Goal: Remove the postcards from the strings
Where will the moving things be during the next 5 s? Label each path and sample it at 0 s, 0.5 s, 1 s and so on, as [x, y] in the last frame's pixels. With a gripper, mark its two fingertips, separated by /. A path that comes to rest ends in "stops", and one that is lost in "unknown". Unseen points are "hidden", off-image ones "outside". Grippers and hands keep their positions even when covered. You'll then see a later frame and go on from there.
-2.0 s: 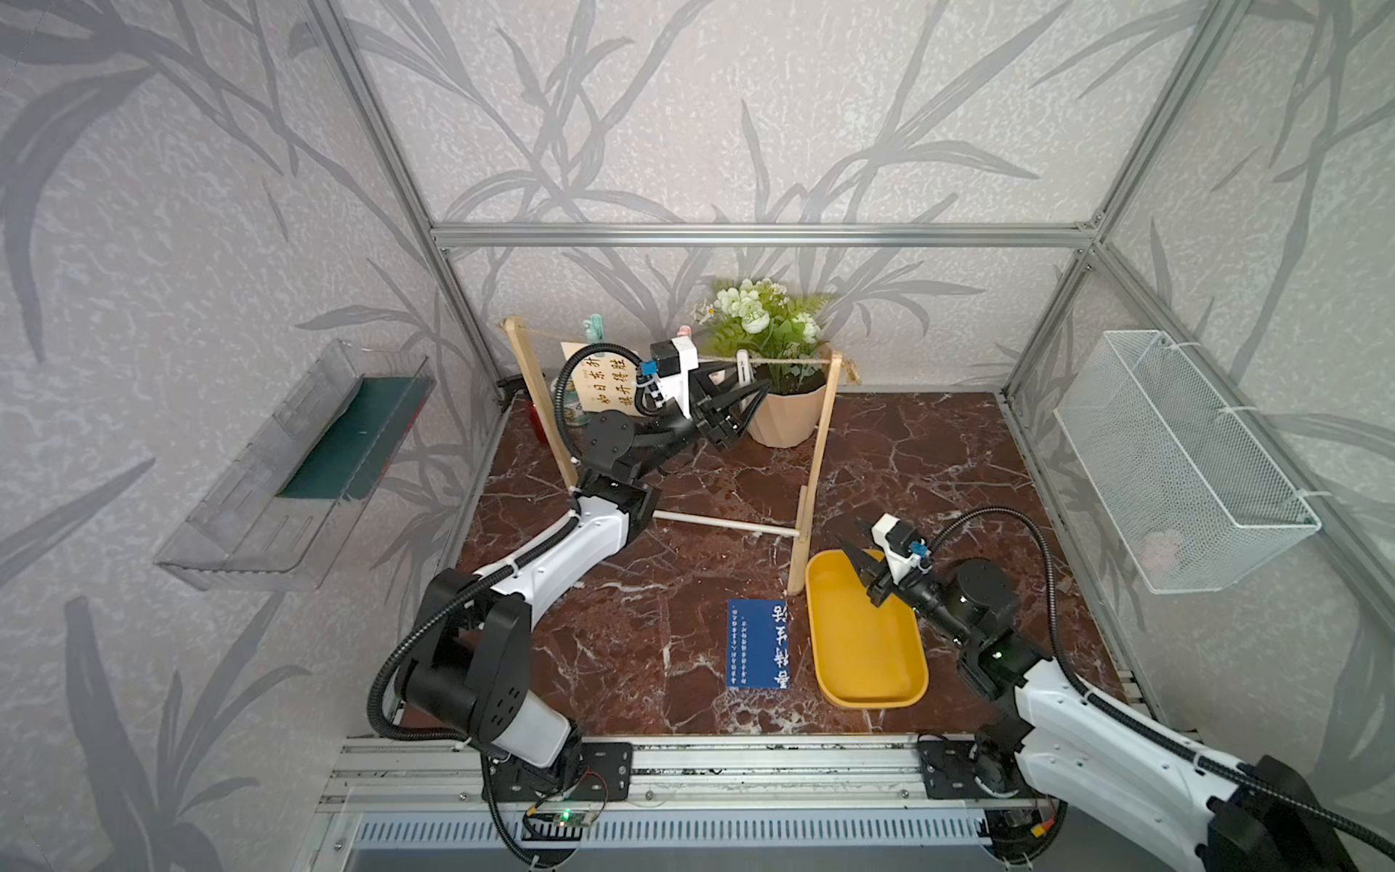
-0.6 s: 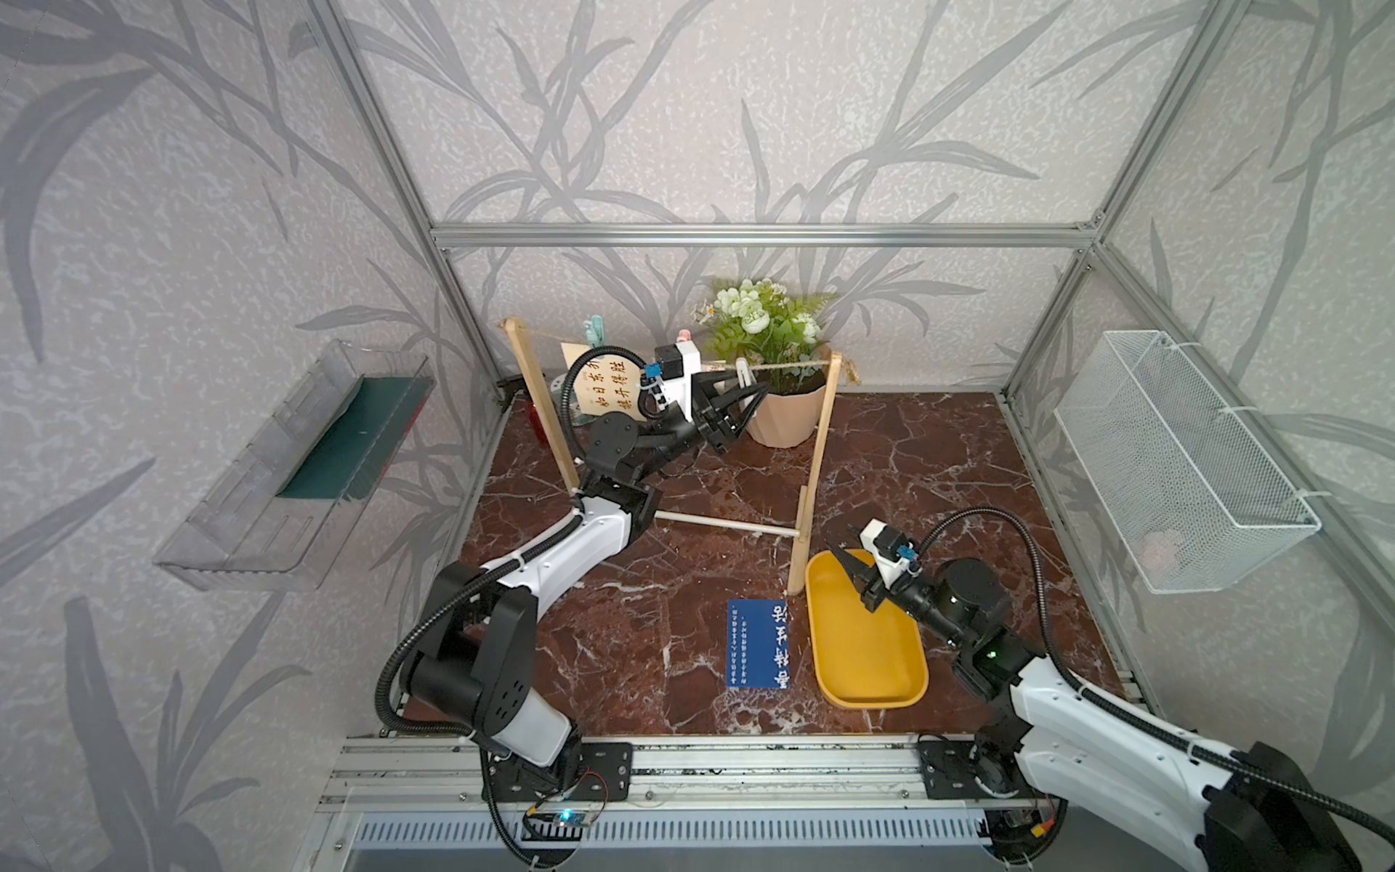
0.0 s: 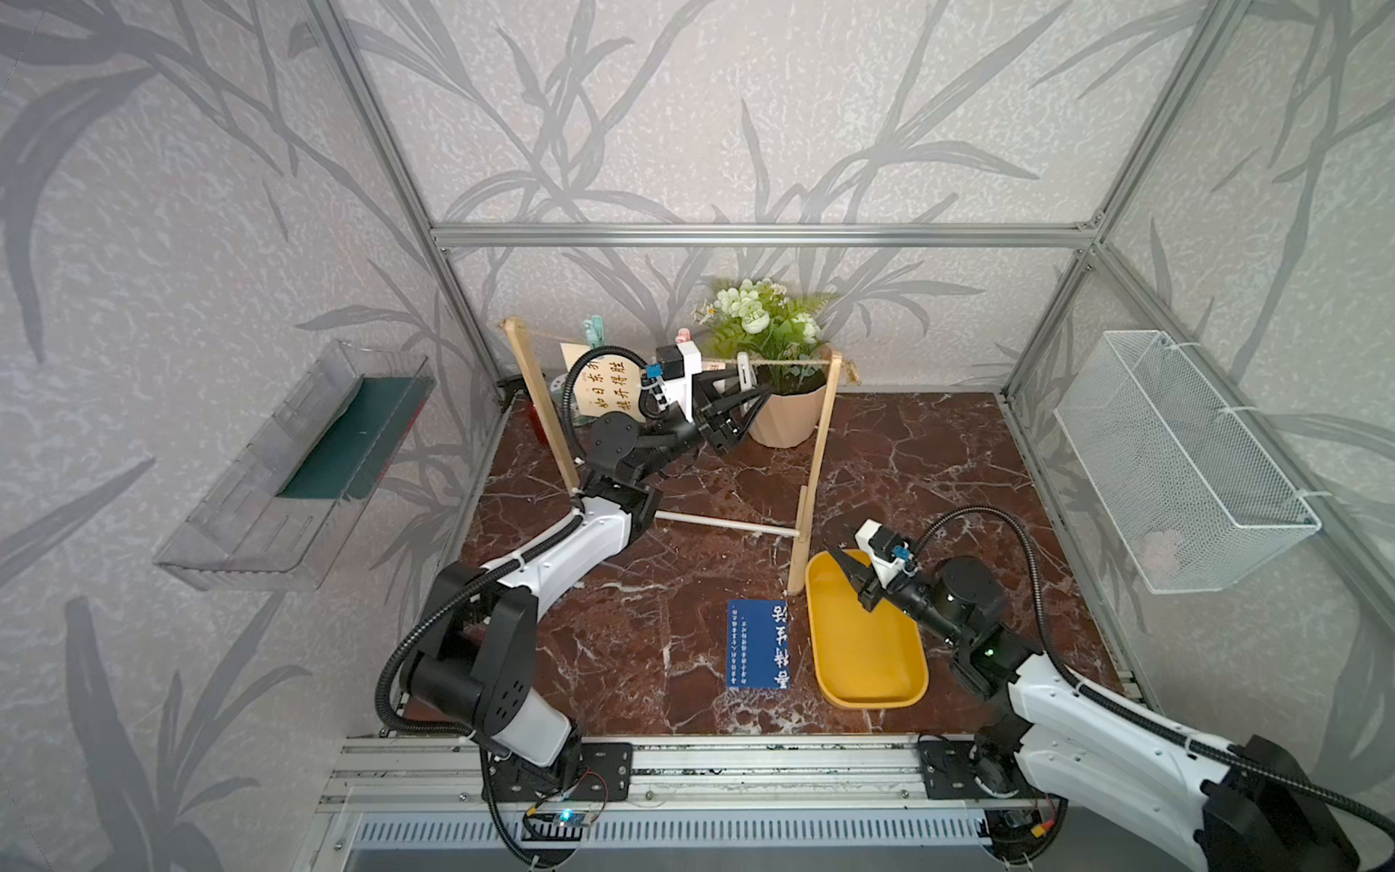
robot's left gripper: [755, 370]/[769, 388] [758, 373]/[766, 385] [755, 370]/[771, 391] [760, 370]/[774, 388] [766, 374]/[772, 383] [764, 371]/[774, 385] [752, 369]/[762, 381] [752, 369]/[770, 389] [752, 379]/[777, 397] [724, 373]/[749, 392] [739, 376]/[757, 396]

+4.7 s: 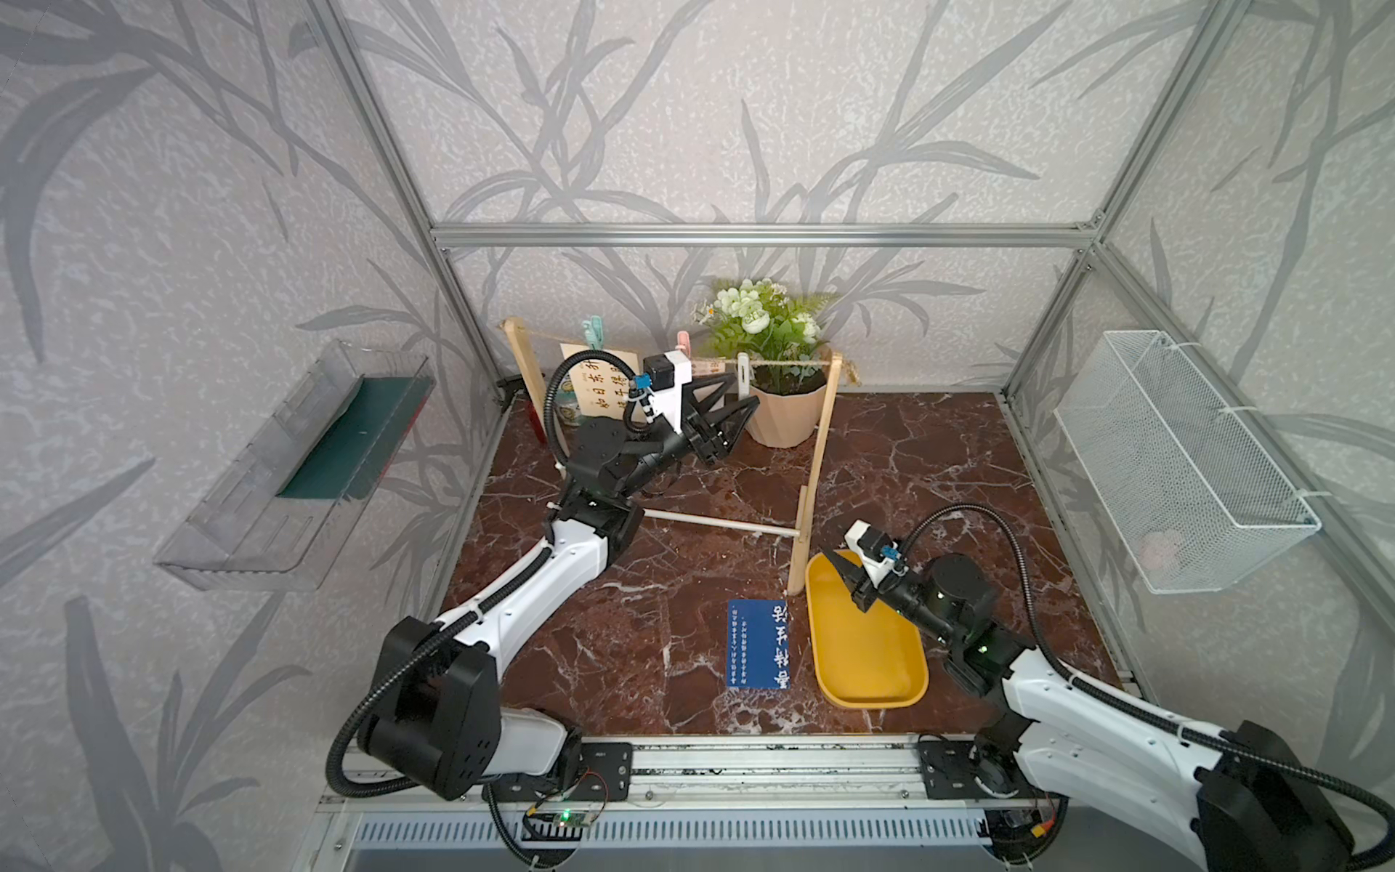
robot's left gripper: [731, 376]/[754, 398] [744, 371]/[760, 392] [752, 363]/[766, 383] [757, 365]/[768, 382] [761, 361]/[769, 373] [762, 362]/[769, 373] [768, 362]/[776, 377] [770, 366]/[776, 376] [773, 369]/[776, 374] [768, 365]/[777, 377] [741, 371]/[768, 396]

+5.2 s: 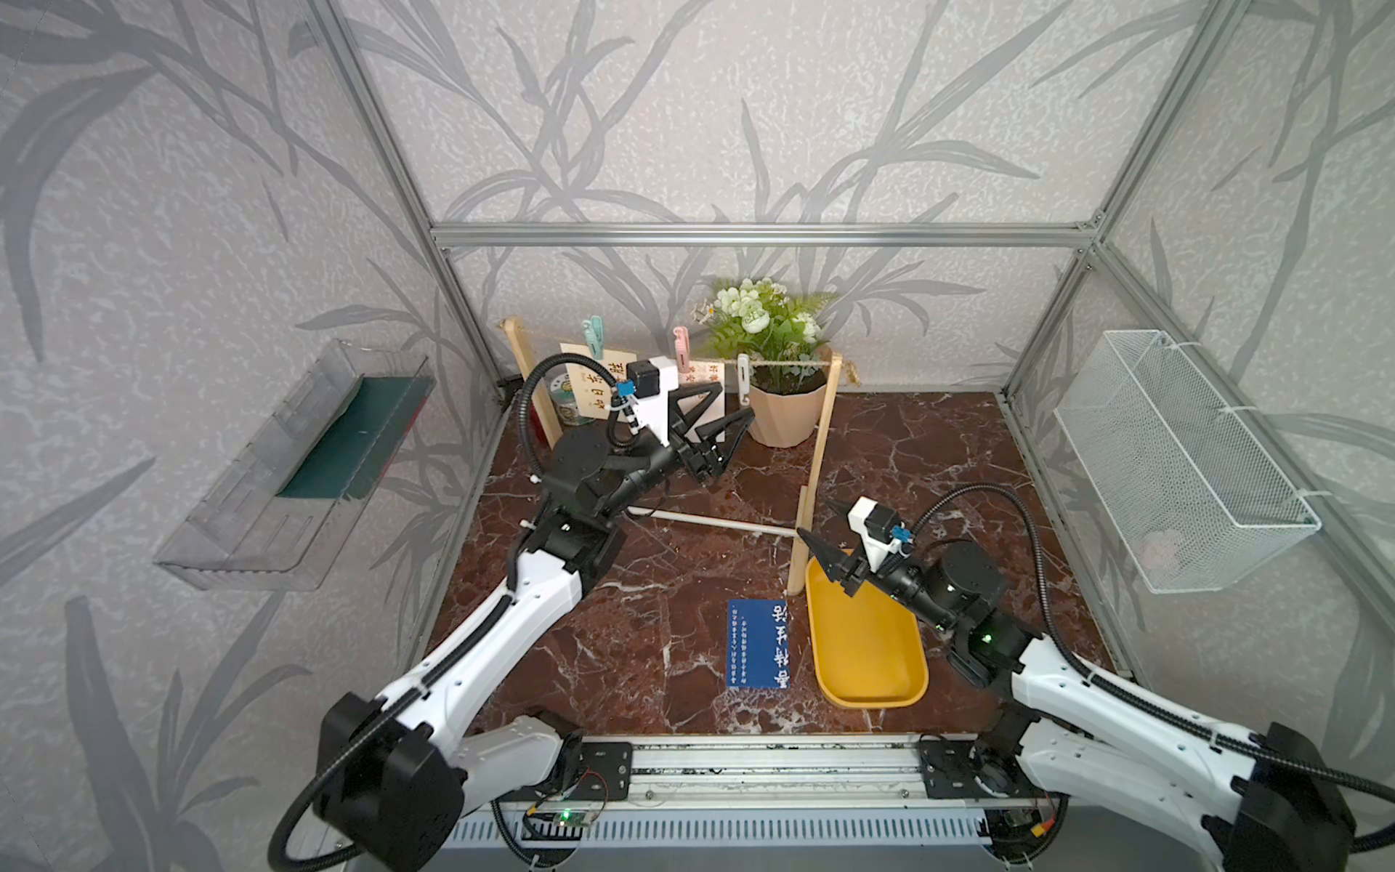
robot's left gripper: [719, 387]/[750, 411] [669, 442]/[707, 466] [672, 451]/[709, 475] stops
robot's right gripper: [798, 530]/[821, 501] [717, 468]/[746, 438] [712, 399]/[753, 377] [712, 383]/[754, 363] [706, 393]/[739, 365] [709, 392]/[739, 364] [716, 390]/[738, 370] [718, 387]/[738, 368] [721, 386]/[735, 372] stops

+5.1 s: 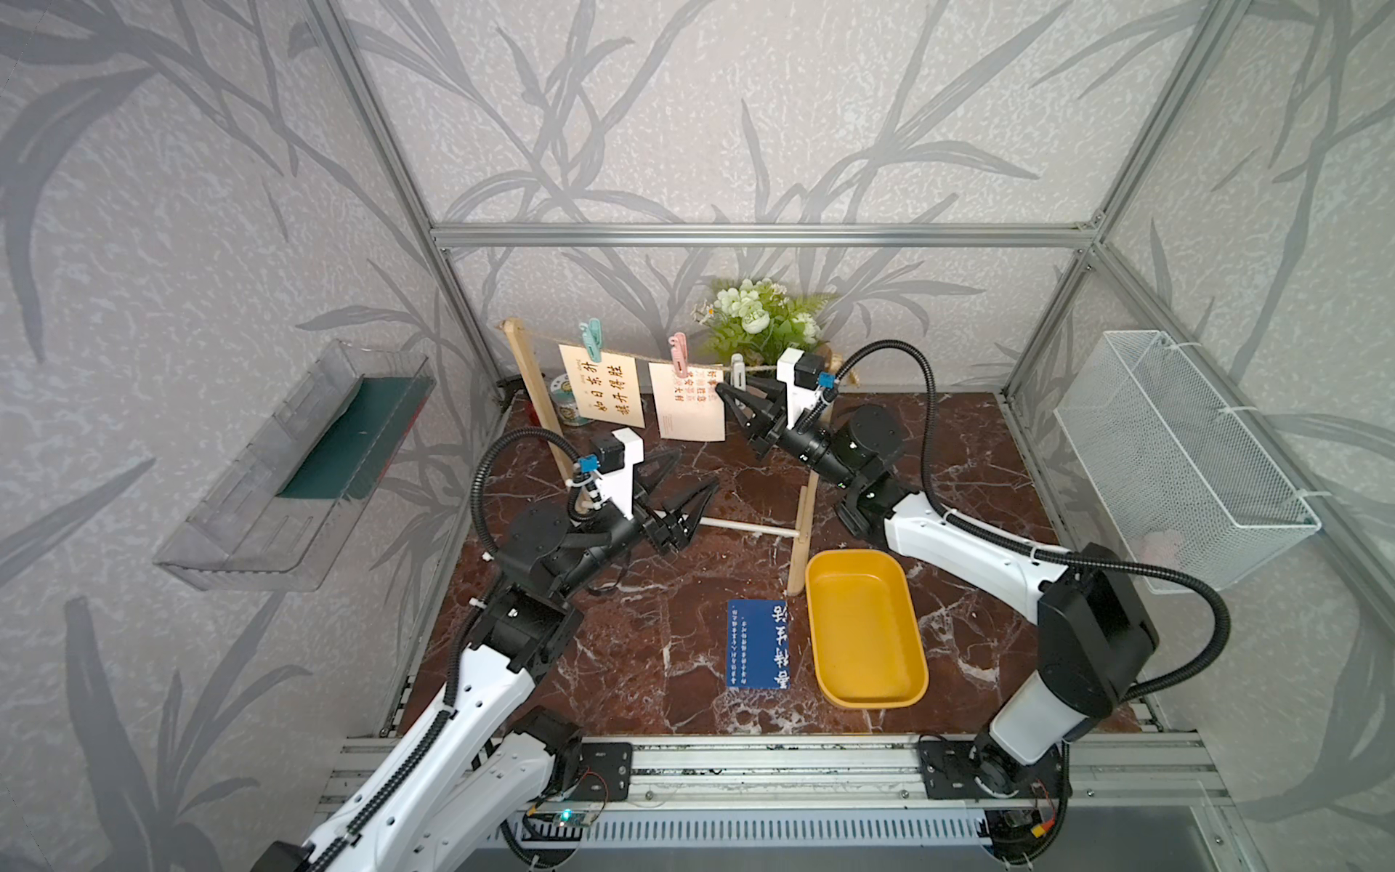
grey clothespin: [737, 375] [749, 408] [801, 473] [848, 552] hidden [870, 613] stops
robot's left gripper: [680, 451]/[715, 479] [681, 452]/[715, 480] [669, 451]/[706, 475] [650, 451]/[691, 459] [621, 414]/[660, 420] [640, 383]/[674, 401] [658, 375]/[684, 391] [671, 381]/[682, 389] [674, 386]/[677, 389] stops
robot's right gripper: [718, 386]/[726, 377] [721, 416]/[727, 408] [767, 495]/[772, 487] [862, 584]/[870, 582] [840, 608]/[894, 588] [796, 455]/[850, 414] [703, 379]/[751, 325] [659, 319]/[703, 276] [663, 325]/[703, 291] [660, 333]/[691, 301] [658, 341]/[673, 318]

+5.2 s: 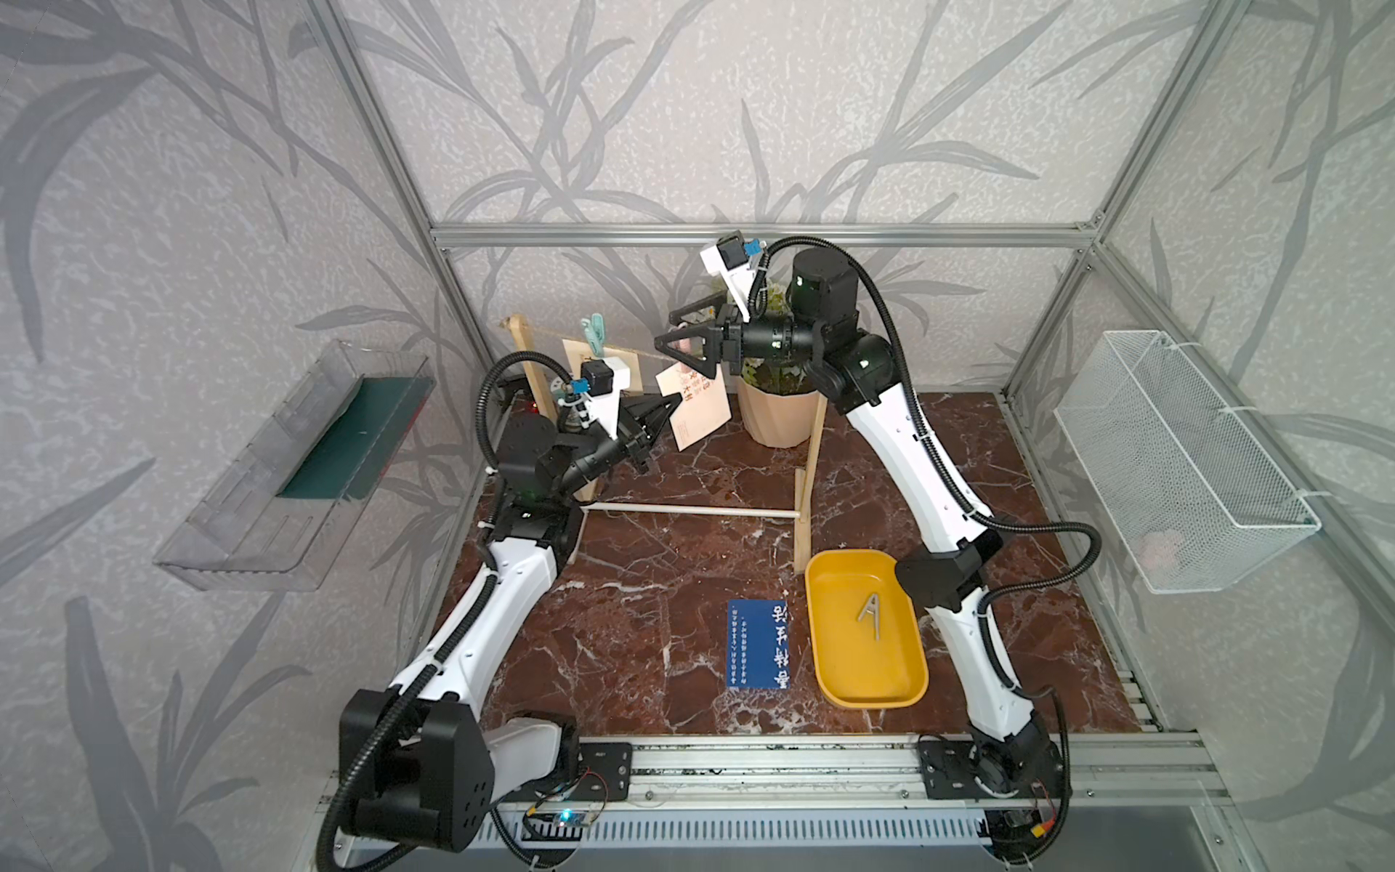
robot's right gripper: [658, 342]/[671, 319] [663, 339]/[671, 324] [665, 337]/[669, 328] [662, 335]/[665, 329] [654, 331]/[655, 329] [650, 337]/[664, 316] [671, 319]/[694, 295] [667, 336]/[689, 317] [663, 339]/[672, 329] stops

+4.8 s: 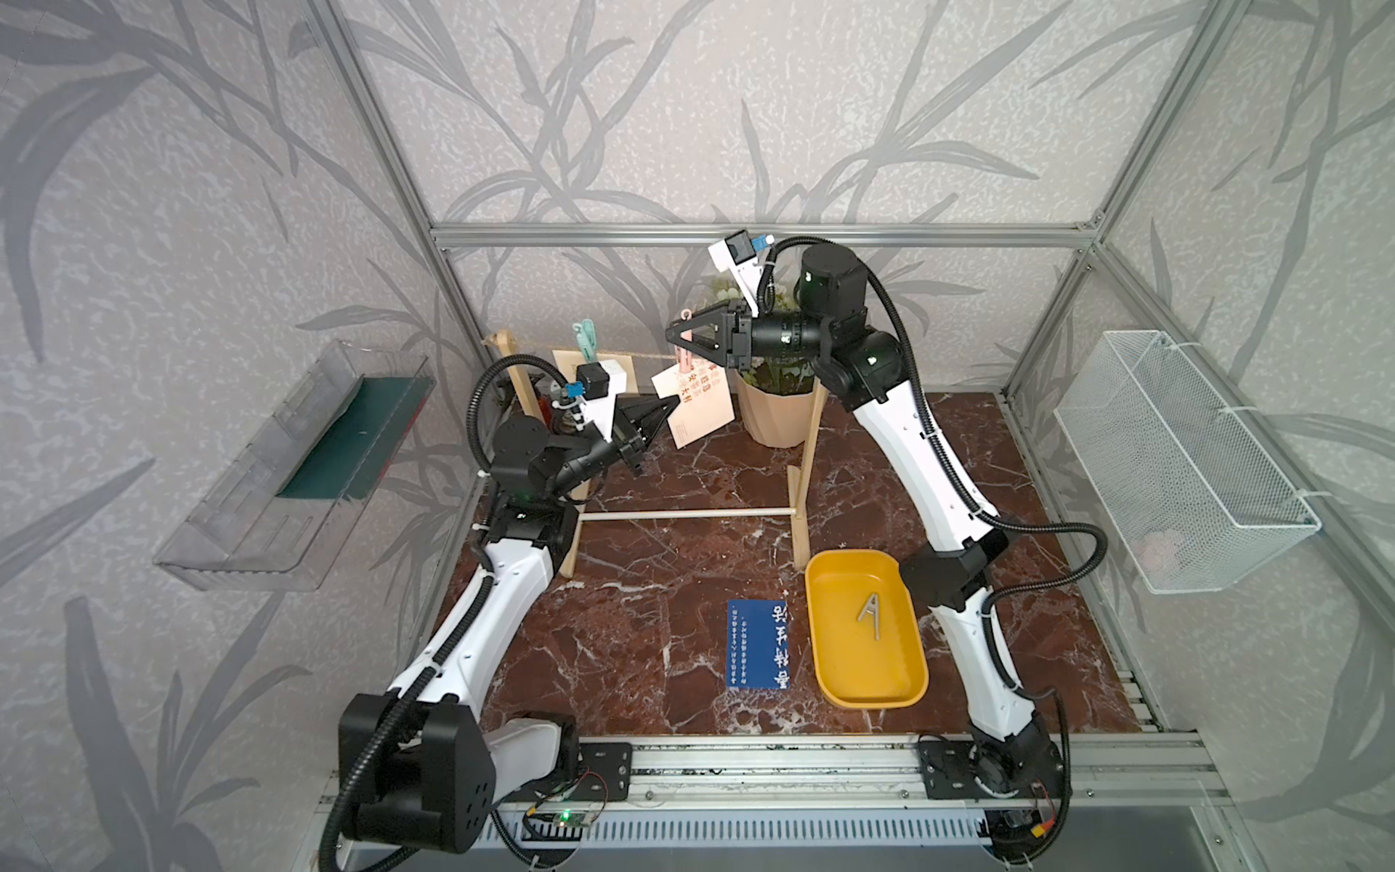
pink clothespin: [687, 342] [684, 330] [686, 315] [755, 351] [859, 461] [862, 562] [837, 599] [828, 615] stops
pale postcard with red writing: [693, 401] [698, 420] [713, 443] [739, 502] [741, 583] [758, 633] [758, 645] stops
robot's left gripper: [677, 397]/[677, 398] [677, 406]/[677, 407] [696, 441]/[697, 441] [717, 487]/[718, 488] [727, 567]/[728, 567] [748, 611]/[748, 611] [721, 610]/[747, 610] [674, 511]/[710, 522] [587, 274]/[632, 295] [569, 274]/[595, 288] [567, 283]/[591, 300]
robot's right gripper: [665, 337]/[668, 332] [662, 335]/[665, 330] [667, 301]/[671, 294] [707, 284]/[712, 277] [853, 435]/[860, 429] [851, 555]/[858, 552] [830, 589]/[841, 586] [819, 543]/[857, 528] [731, 475]/[758, 453] [688, 464]/[712, 433] [671, 472]/[694, 442]

